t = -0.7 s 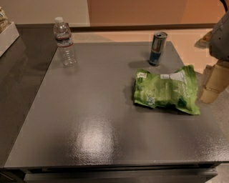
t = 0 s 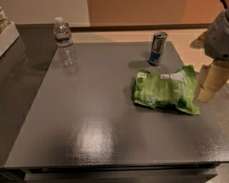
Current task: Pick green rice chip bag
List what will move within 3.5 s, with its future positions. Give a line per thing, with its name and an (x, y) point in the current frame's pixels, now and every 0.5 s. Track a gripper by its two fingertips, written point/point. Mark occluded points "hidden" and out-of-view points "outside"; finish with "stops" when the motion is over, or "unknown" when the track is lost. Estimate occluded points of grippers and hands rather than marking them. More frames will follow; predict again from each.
green rice chip bag: (167, 90) (167, 90) (167, 90) (167, 88) (167, 83) (167, 77) (170, 64) (170, 54)
robot gripper: (199, 100)/(192, 45) (188, 104)/(181, 56) (178, 108)/(169, 67) (171, 108)/(162, 72) (171, 100)/(163, 68) (171, 92)/(165, 63) (175, 81)/(169, 50) (175, 73)/(169, 40)

